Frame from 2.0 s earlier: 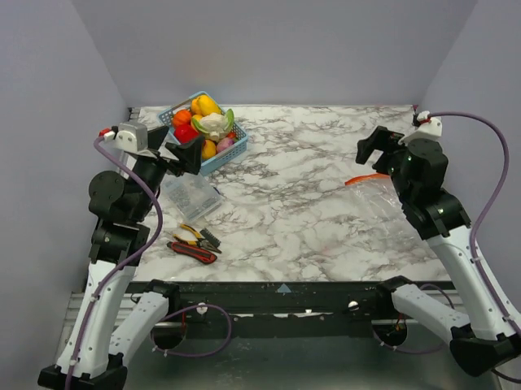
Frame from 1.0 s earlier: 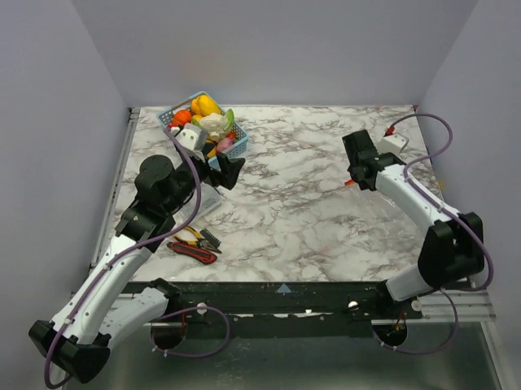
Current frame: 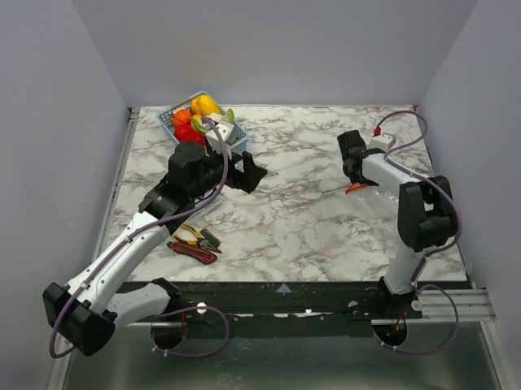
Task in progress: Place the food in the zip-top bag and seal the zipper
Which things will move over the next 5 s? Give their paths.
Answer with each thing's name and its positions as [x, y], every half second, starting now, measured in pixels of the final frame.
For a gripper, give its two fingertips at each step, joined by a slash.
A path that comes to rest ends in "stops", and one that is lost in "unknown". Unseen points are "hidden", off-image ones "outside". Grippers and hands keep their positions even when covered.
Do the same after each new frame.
clear zip-top bag with orange zipper: [388, 214] [357, 189] [334, 192] [319, 198] [312, 199] [308, 200] [308, 201] [319, 201] [331, 196] [343, 190] [346, 190]
robot's left gripper: [244, 158]/[267, 170] [269, 177]/[286, 185] [277, 187]/[293, 190] [284, 196]/[289, 195] [285, 195]/[285, 195] [282, 194]/[282, 194] [278, 192]/[281, 191] [260, 173]/[280, 180] [210, 164]/[237, 163] [184, 126]/[207, 113] [183, 139]/[199, 122]
robot's right gripper: [378, 180]/[378, 180] [335, 167]/[335, 167] [309, 175]/[309, 175] [294, 180]/[294, 180] [286, 170]/[295, 170] [298, 178]/[298, 178] [309, 178]/[309, 178] [315, 181]/[315, 181] [330, 170]/[330, 170] [342, 163]/[342, 163] [346, 162]/[346, 162]

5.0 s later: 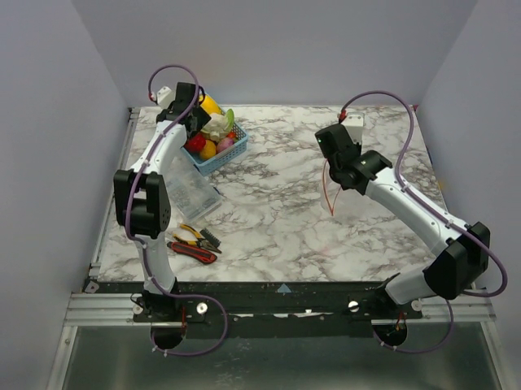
clear zip-top bag with orange zipper: [346, 190] [344, 190] [342, 190] [340, 190] [335, 191] [330, 190] [322, 185] [318, 184] [316, 185] [314, 187] [336, 186]
red bell pepper: [195, 142] [196, 142] [194, 140] [218, 141] [266, 166] [297, 183] [293, 180] [296, 186] [299, 198] [302, 210] [337, 202]
robot's left gripper: [183, 139]/[199, 122] [188, 146]/[197, 133] [183, 142]/[192, 132] [218, 154]/[229, 148] [278, 186]/[283, 186] [291, 189]/[297, 184] [284, 183]/[295, 179] [282, 185]/[301, 183] [273, 181]/[293, 181] [280, 183]/[301, 184] [247, 174]/[270, 173]
robot's right gripper: [346, 162]/[346, 162] [342, 163]/[342, 163] [338, 164]/[338, 164] [331, 169]/[331, 169] [316, 172]/[316, 172] [313, 170]/[313, 170] [309, 168]/[309, 168] [307, 166]/[307, 166] [308, 167]/[308, 167] [325, 165]/[325, 165] [369, 163]/[369, 163]

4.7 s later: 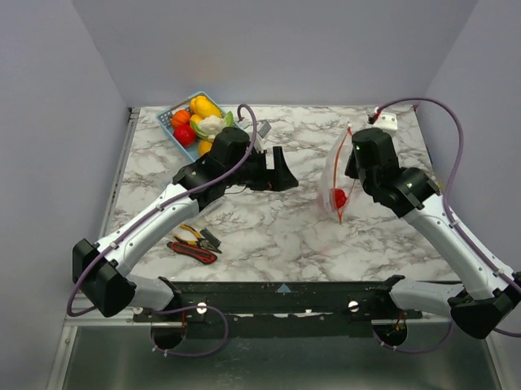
clear zip-top bag with orange zipper: [337, 180] [335, 191] [334, 201] [333, 204] [332, 202] [332, 201] stops
red bell pepper: [333, 199] [341, 205] [350, 212] [352, 213] [351, 212] [349, 212] [348, 211] stops
yellow-orange lemon: [206, 149] [206, 149] [206, 149] [207, 149] [208, 150] [210, 153] [216, 160] [222, 169] [220, 170] [221, 165] [235, 155]
purple onion: hidden hidden [225, 145] [225, 145] [225, 145] [227, 147] [233, 153] [241, 165] stops
blue basket of toy produce: [203, 133] [203, 133] [203, 133] [203, 133] [203, 133] [205, 135] [212, 140] [222, 149] stops
robot's left gripper: [275, 181]/[297, 182] [223, 173]/[245, 168] [205, 142]/[223, 134] [195, 142]/[214, 137] [199, 145]/[215, 141] [202, 154]/[217, 149] [216, 171]/[231, 167] [214, 170]/[232, 163] [213, 173]/[229, 167] [212, 172]/[224, 168] [216, 147]/[228, 143]
robot's right gripper: [354, 158]/[354, 158] [338, 183]/[338, 183] [312, 190]/[312, 190] [311, 188]/[311, 188] [311, 186]/[311, 186] [312, 183]/[312, 183] [312, 182]/[312, 182] stops

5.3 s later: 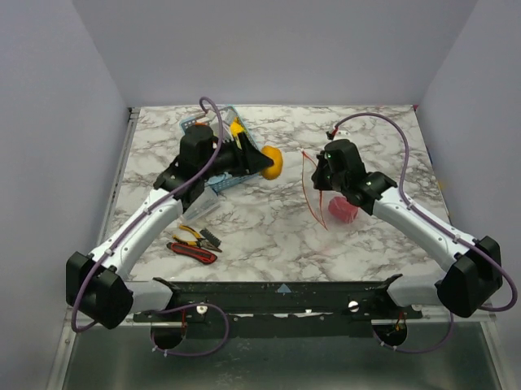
red bell pepper: [343, 210] [331, 210] [332, 210] [330, 208] [327, 207] [326, 206] [324, 208] [328, 209] stops
yellow-orange lemon: [271, 163] [306, 180] [297, 196] [307, 203] [317, 211] [326, 217] stops
purple onion: hidden hidden hidden hidden hidden hidden [240, 166] [240, 166] [239, 168] [246, 172] [269, 179]
robot's left gripper: [262, 161]/[272, 160] [301, 179]/[306, 178] [290, 196]/[299, 193] [290, 196]/[306, 193] [283, 187]/[303, 187] [234, 169]/[257, 163] [226, 152]/[249, 145] [229, 165]/[248, 156] [231, 170]/[248, 162] [226, 166]/[244, 159] [226, 158]/[244, 152]

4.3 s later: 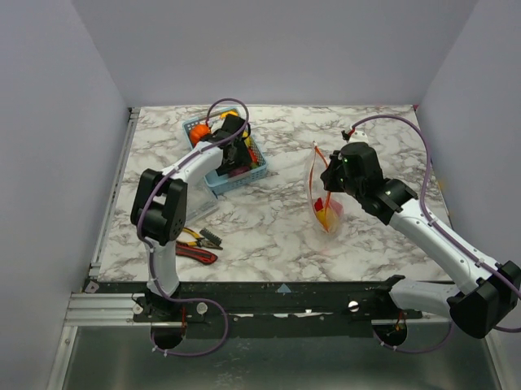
clear zip-top bag with orange zipper: [325, 193] [325, 194] [325, 195] [324, 196] [320, 196] [316, 195] [315, 192] [313, 199] [311, 213] [310, 218] [306, 211]
red bell pepper: [328, 209] [328, 209] [328, 209] [328, 209] [325, 207] [321, 206] [313, 207] hidden hidden hidden hidden
yellow-orange lemon: [326, 218] [327, 218] [327, 218] [327, 218] [323, 217] [319, 215] [316, 215] [318, 216] [323, 219] [325, 219] [317, 210]
purple onion: [239, 170] [262, 177] [285, 184] [306, 190] [304, 196] [296, 197] [295, 190] [288, 193] [278, 204] [277, 210] [280, 214]
robot's left gripper: [228, 171]/[245, 164] [223, 158]/[241, 150] [248, 166]/[264, 162] [301, 182]/[311, 186] [309, 195]/[319, 196] [282, 194]/[300, 192] [283, 195]/[298, 195] [287, 176]/[299, 179] [260, 198]/[274, 196] [271, 208]/[282, 203] [274, 225]/[284, 217]
robot's right gripper: [322, 175]/[322, 175] [322, 175]/[322, 175] [321, 176]/[321, 176] [318, 177]/[318, 177] [321, 176]/[321, 176] [311, 177]/[311, 177] [310, 179]/[310, 179] [343, 151]/[343, 151] [285, 216]/[285, 216] [284, 206]/[284, 206] [277, 190]/[277, 190]

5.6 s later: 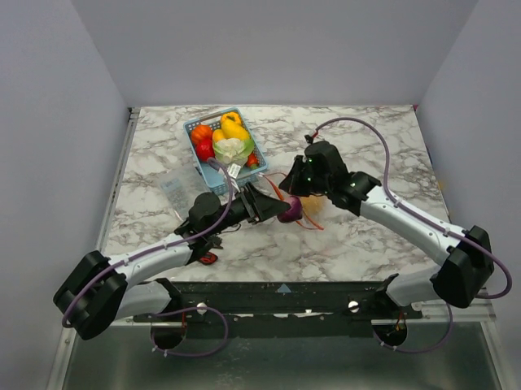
clear zip-top bag with orange zipper: [300, 202] [293, 204] [288, 204] [289, 201] [291, 201] [291, 200] [293, 199] [293, 199] [307, 195] [327, 197] [337, 203]
red bell pepper: hidden hidden [289, 200] [288, 198] [291, 197] [291, 196] [293, 197] [293, 197] [301, 198] [330, 205] [351, 215]
yellow-orange lemon: [309, 203] [299, 208] [290, 211] [288, 210] [291, 209] [291, 208] [293, 209] [293, 209] [295, 208] [319, 214] [336, 220]
purple onion: [289, 210] [285, 205] [285, 206] [290, 215] [293, 216] [293, 216] [296, 216] [296, 216] [305, 214] [326, 219] [334, 225]
robot's left gripper: [284, 206]/[290, 204] [283, 204]/[292, 201] [270, 195]/[283, 186] [267, 191]/[282, 188] [276, 203]/[285, 202] [276, 201]/[285, 200] [278, 200]/[282, 199] [283, 200]/[288, 199] [293, 188]/[294, 188] [312, 183]/[312, 183] [311, 193]/[311, 193]
robot's right gripper: [281, 185]/[281, 185] [283, 186]/[283, 186] [283, 185]/[283, 185] [281, 183]/[281, 183] [285, 182]/[285, 182] [286, 182]/[286, 182] [286, 182]/[286, 182] [286, 182]/[286, 182] [323, 177]/[323, 177] [375, 170]/[375, 170] [343, 192]/[343, 192]

